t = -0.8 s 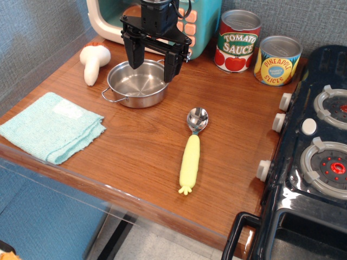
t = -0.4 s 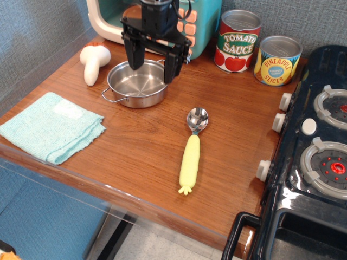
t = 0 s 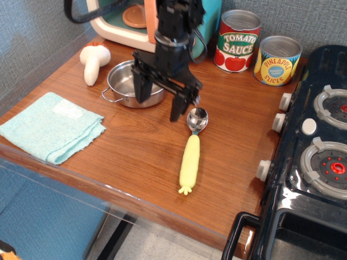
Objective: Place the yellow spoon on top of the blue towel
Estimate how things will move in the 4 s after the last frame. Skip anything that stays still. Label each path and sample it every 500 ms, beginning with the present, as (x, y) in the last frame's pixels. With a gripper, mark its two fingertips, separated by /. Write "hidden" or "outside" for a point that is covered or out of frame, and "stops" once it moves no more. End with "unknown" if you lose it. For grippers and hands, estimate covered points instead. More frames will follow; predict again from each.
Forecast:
spoon with yellow handle: (192, 151) (193, 150) (195, 149) (196, 149) (152, 124) (95, 98) (55, 96) (52, 105) (48, 114)
black robot gripper: (141, 102)/(175, 120) (152, 123)/(181, 139) (163, 144)/(187, 157) (173, 165)/(193, 176) (132, 142)/(151, 152) (74, 114)/(92, 123) (29, 110)/(49, 122) (26, 119)/(49, 131) (22, 127)/(49, 140)

